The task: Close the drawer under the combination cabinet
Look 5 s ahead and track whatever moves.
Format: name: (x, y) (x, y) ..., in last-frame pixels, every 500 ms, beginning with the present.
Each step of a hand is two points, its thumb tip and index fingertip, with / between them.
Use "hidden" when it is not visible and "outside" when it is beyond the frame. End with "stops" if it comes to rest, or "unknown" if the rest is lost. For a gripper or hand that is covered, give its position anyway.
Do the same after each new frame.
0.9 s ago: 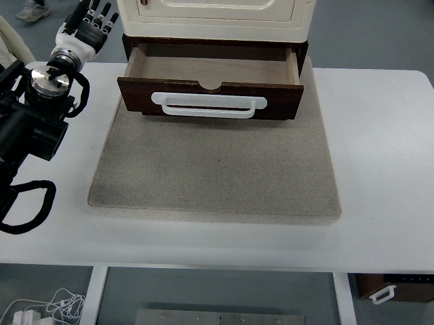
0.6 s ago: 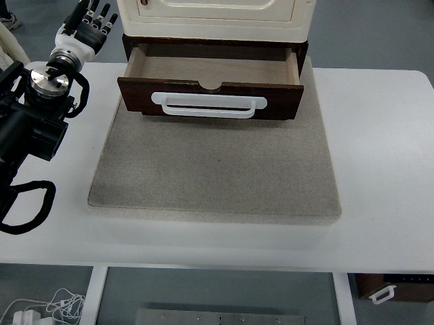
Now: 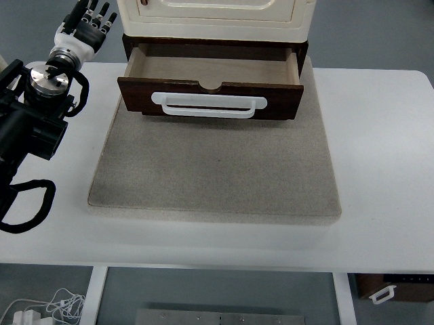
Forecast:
left robot hand: (83, 0)/(90, 0) outside outside outside outside outside outside outside (236, 206)/(291, 170) (215, 207)/(259, 178) (212, 194)/(252, 165)

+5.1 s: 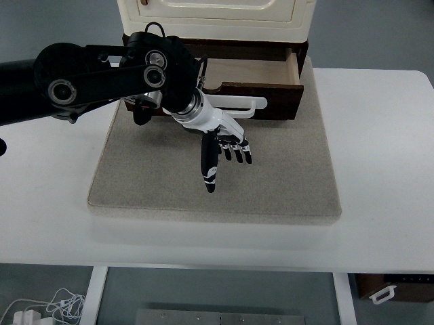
dark wooden drawer with white handle: (211, 83) (212, 79) (212, 72) (213, 68) (214, 65) stops
left robot hand: (211, 192)/(250, 162) (208, 178)/(244, 149) (207, 162)/(238, 131) (209, 154)/(237, 124) (208, 142)/(231, 109) (210, 135)/(232, 101) (248, 120)/(279, 82) (311, 60)/(350, 3) outside outside outside

